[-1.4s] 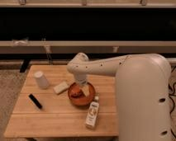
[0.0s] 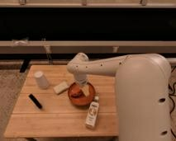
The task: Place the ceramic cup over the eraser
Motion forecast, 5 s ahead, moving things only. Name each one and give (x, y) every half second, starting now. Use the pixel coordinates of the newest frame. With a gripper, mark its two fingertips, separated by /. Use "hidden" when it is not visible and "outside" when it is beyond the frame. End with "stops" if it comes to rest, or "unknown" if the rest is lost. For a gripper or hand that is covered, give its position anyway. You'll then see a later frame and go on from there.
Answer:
robot's right gripper: (86, 96)/(77, 83) (86, 96)/(77, 83) (84, 93)/(74, 81) (72, 86)/(61, 75) (59, 80)/(46, 70) (47, 79)/(32, 70) (42, 81)/(27, 75) (45, 79)/(30, 73) (46, 82)/(32, 76) (45, 83)/(34, 79) (40, 80)/(38, 80)

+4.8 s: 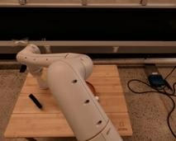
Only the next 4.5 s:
white ceramic cup: (42, 81) (41, 78) (40, 76) (39, 80) (37, 92) (31, 98) (29, 97) (33, 101) (34, 102) (35, 103)
robot's right gripper: (42, 82)/(37, 80) (39, 78)/(38, 78) (36, 75)/(35, 74) (39, 79)/(38, 79) (35, 93)/(34, 93) (30, 98)/(28, 98) (25, 96)/(24, 96) (35, 100)/(23, 101) (41, 101)/(19, 102) (41, 96)/(18, 97)

